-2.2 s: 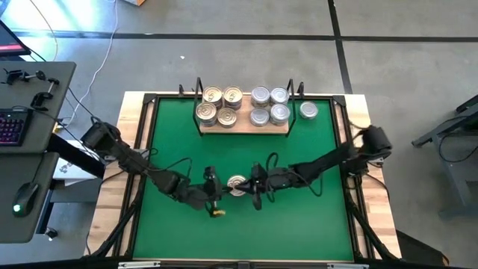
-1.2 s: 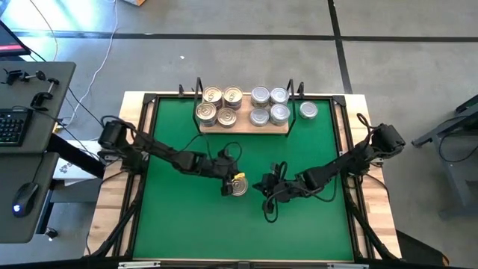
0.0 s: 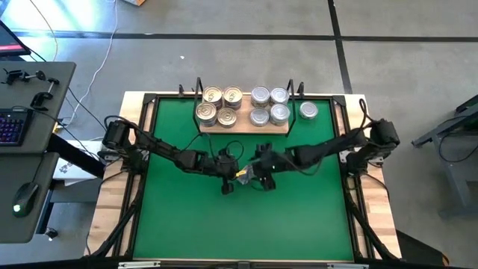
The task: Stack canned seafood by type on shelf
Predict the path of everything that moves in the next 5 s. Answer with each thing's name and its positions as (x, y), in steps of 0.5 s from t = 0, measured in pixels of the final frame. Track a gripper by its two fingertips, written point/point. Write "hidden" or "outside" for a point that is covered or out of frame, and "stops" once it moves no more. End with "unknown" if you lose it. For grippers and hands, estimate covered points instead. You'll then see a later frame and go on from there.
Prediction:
gold-lidded can: (245, 175) (243, 176) (236, 155) (227, 121) (226, 118) (226, 116) (226, 116) (227, 117) (235, 130) (245, 149) hidden
robot's left gripper: (242, 173)/(242, 173) (237, 172)/(237, 172) (205, 164)/(205, 164) (199, 171)/(199, 171) (200, 172)/(200, 172) (200, 172)/(200, 172) (200, 172)/(200, 172) (200, 172)/(200, 172) (201, 173)/(201, 173) (201, 173)/(201, 173) (210, 174)/(210, 174)
robot's right gripper: (252, 179)/(249, 162) (248, 183)/(243, 171) (235, 160)/(234, 151) (224, 123)/(223, 116) (225, 121)/(224, 110) (225, 128)/(223, 116) (225, 125)/(224, 113) (225, 122)/(225, 110) (231, 133)/(230, 120) (250, 156)/(250, 148) (236, 158)/(236, 156)

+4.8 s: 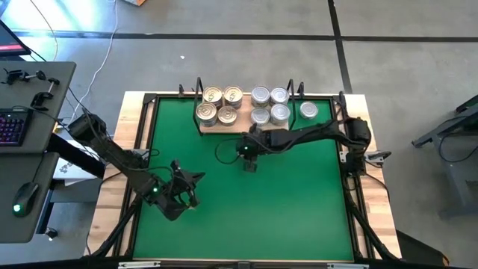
gold-lidded can: hidden (220, 179) (221, 178) (223, 171) (225, 164) (224, 160) (221, 171) (220, 173) (223, 171) (226, 158) (227, 122)
robot's left gripper: (204, 174)/(204, 174) (215, 174)/(215, 174) (221, 171)/(221, 171) (217, 169)/(217, 169) (217, 165)/(217, 165) (225, 151)/(225, 151) (227, 155)/(227, 155) (215, 154)/(215, 154) (210, 162)/(210, 162) (205, 167)/(205, 167) (202, 168)/(202, 168)
robot's right gripper: (243, 152)/(244, 149) (220, 176)/(220, 175) (234, 191)/(234, 191) (235, 194)/(235, 194) (238, 175)/(237, 164) (231, 163)/(230, 151) (229, 176)/(227, 163) (224, 177)/(221, 160) (224, 176)/(222, 166) (228, 163)/(228, 155) (230, 124)/(230, 117)

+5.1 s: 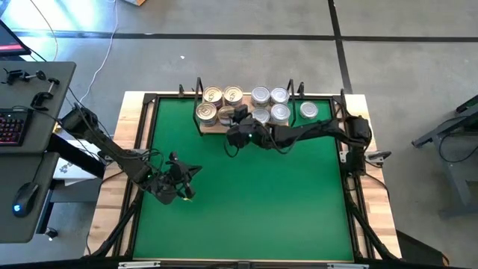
robot's right gripper: (228, 123)/(227, 116) (226, 119)/(226, 111) (226, 122)/(225, 112) (227, 126)/(226, 112) (227, 123)/(226, 109) (227, 127)/(225, 113) (226, 122)/(226, 108) (253, 158)/(251, 144) (307, 151)/(310, 147) (310, 111)/(310, 111) (309, 109)/(309, 109)

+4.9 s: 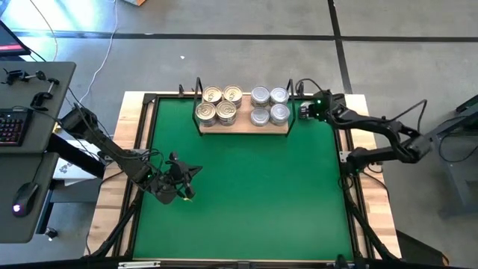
silver can: (308, 111) (308, 111) (315, 119) (321, 140) (296, 166) (274, 178) (254, 180) (235, 182) (231, 182) (232, 182) (233, 178)
robot's left gripper: (203, 168)/(203, 168) (203, 168)/(203, 168) (203, 169)/(203, 169) (203, 169)/(203, 169) (204, 170)/(204, 170) (208, 171)/(208, 171) (211, 170)/(211, 170) (225, 165)/(225, 165) (234, 173)/(234, 173) stops
robot's right gripper: (309, 107)/(309, 107) (309, 113)/(309, 113) (317, 125)/(317, 125) (321, 144)/(321, 144) (314, 169)/(314, 169) (258, 185)/(258, 185) (227, 189)/(227, 189) (247, 193)/(247, 193) (245, 195)/(245, 188) (241, 201)/(240, 187) (242, 199)/(241, 185)

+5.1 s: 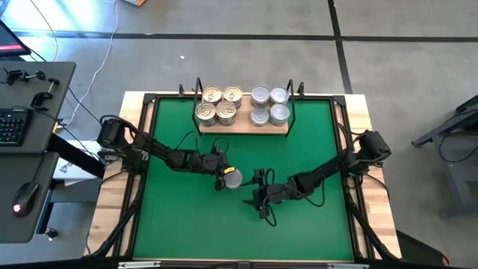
silver can: (233, 178) (230, 184) (232, 183) (233, 179) (236, 175) (236, 175) (236, 177) (241, 162) (259, 116) stops
robot's left gripper: (233, 171)/(233, 171) (234, 172)/(234, 172) (235, 174)/(235, 174) (233, 173)/(233, 173) (229, 172)/(229, 172) (230, 169)/(230, 169) (231, 168)/(231, 168) (212, 164)/(212, 164) stops
robot's right gripper: (242, 200)/(241, 186) (242, 200)/(241, 185) (242, 201)/(241, 186) (240, 198)/(239, 184) (243, 190)/(241, 176) (244, 176)/(236, 164) (239, 180)/(232, 170) (243, 165)/(241, 159) (260, 115)/(260, 109) (260, 115)/(261, 109) (259, 121)/(260, 109)

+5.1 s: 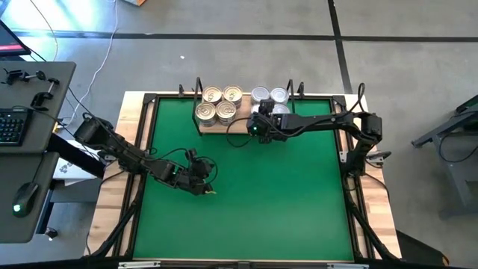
robot's left gripper: (214, 166)/(214, 166) (215, 166)/(215, 166) (221, 180)/(221, 180) (215, 163)/(215, 163) (194, 159)/(194, 159) (187, 160)/(187, 160) stops
robot's right gripper: (259, 122)/(260, 110) (259, 129)/(261, 117) (271, 177)/(269, 169) (291, 171)/(291, 171) (295, 174)/(295, 174) (298, 170)/(298, 170) (301, 161)/(301, 161) stops

